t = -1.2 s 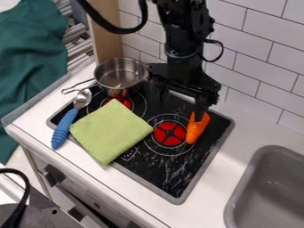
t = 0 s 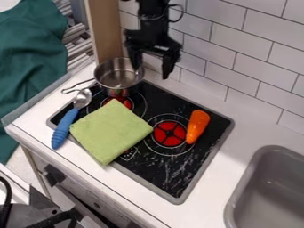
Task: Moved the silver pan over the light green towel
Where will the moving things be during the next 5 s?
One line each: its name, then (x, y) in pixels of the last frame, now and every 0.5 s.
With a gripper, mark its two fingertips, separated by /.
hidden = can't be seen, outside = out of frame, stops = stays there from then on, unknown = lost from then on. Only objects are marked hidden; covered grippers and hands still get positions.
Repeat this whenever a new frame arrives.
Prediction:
silver pan: (117, 78) (117, 78) (116, 79) (113, 81) (99, 93) (86, 104) (73, 115) (82, 120) (92, 127) (98, 131) (101, 133)
black robot gripper: (136, 69)/(166, 79) (136, 77)/(157, 83) (135, 84)/(148, 88) (132, 92)/(139, 95) (120, 104)/(126, 107) (107, 115)/(113, 119) (94, 127)/(100, 131) (102, 134)/(108, 138) (111, 142)/(116, 146) (113, 141)/(126, 147) (111, 135)/(136, 145)

